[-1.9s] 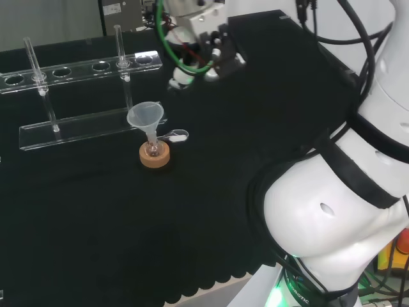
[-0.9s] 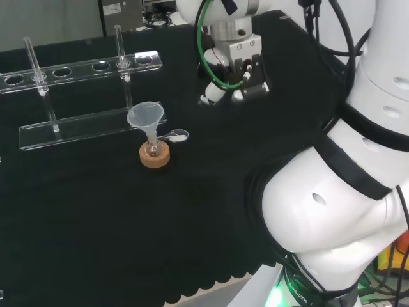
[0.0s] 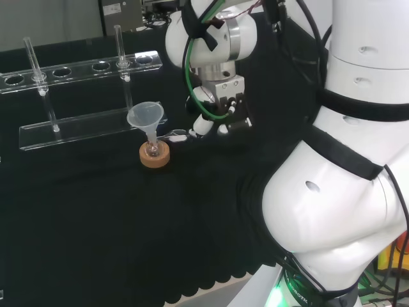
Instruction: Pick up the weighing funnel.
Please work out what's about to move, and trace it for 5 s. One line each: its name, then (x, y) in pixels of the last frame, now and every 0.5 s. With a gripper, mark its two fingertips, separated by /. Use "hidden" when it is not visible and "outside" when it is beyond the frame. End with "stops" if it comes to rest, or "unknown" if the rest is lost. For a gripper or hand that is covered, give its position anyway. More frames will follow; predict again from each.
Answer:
robot gripper: (191, 136)/(221, 132) (182, 139)/(211, 137) (180, 139)/(208, 137) (176, 144)/(204, 143) (174, 146)/(202, 146) stops

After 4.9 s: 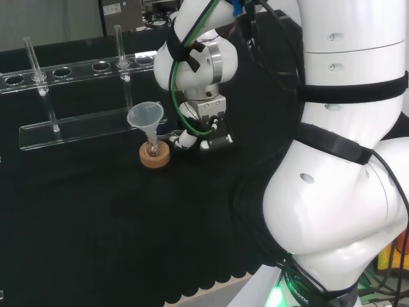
clear glass weighing funnel with white powder: (174, 136) (174, 136) (176, 134) (178, 134) (179, 133) (180, 134) (180, 134) (180, 134) (180, 134) (182, 133) (189, 127)
robot gripper: (176, 148)/(204, 148) (180, 146)/(206, 148) (183, 143)/(210, 144) (186, 142)/(212, 142) (187, 141)/(212, 141) (186, 142)/(211, 142) (185, 143)/(210, 144) (185, 143)/(210, 144) (184, 143)/(209, 144) (186, 142)/(211, 142) (193, 135)/(219, 135)

